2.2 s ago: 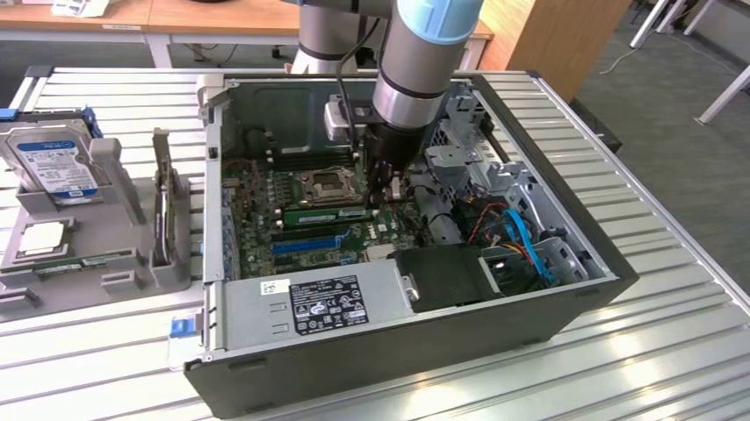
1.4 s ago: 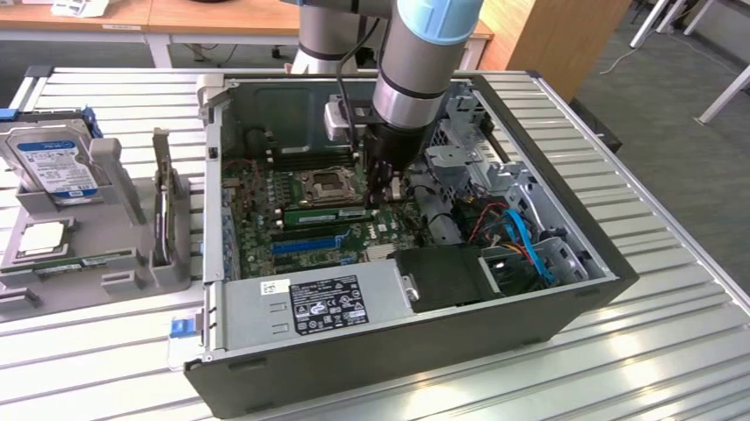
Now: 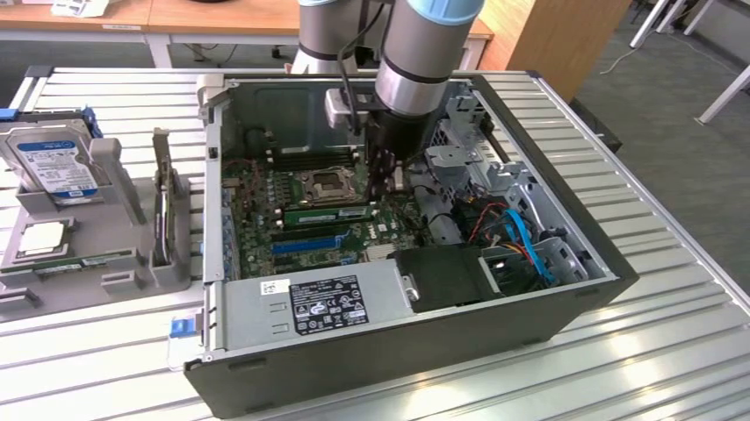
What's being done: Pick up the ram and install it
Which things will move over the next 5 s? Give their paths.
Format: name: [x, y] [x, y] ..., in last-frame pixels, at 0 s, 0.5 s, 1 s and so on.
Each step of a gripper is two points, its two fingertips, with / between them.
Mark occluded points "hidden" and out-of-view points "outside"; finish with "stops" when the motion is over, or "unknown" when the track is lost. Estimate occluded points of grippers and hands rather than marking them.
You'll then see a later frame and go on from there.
gripper: [371, 199]/[371, 200] [372, 197]/[372, 197] [371, 197]/[371, 197] [365, 198]/[366, 198] [360, 198]/[360, 198] [355, 199]/[355, 199] [349, 199]/[349, 200] [342, 200]/[342, 200] [336, 201]/[336, 201] [330, 201]/[330, 201] [324, 202]/[324, 202]

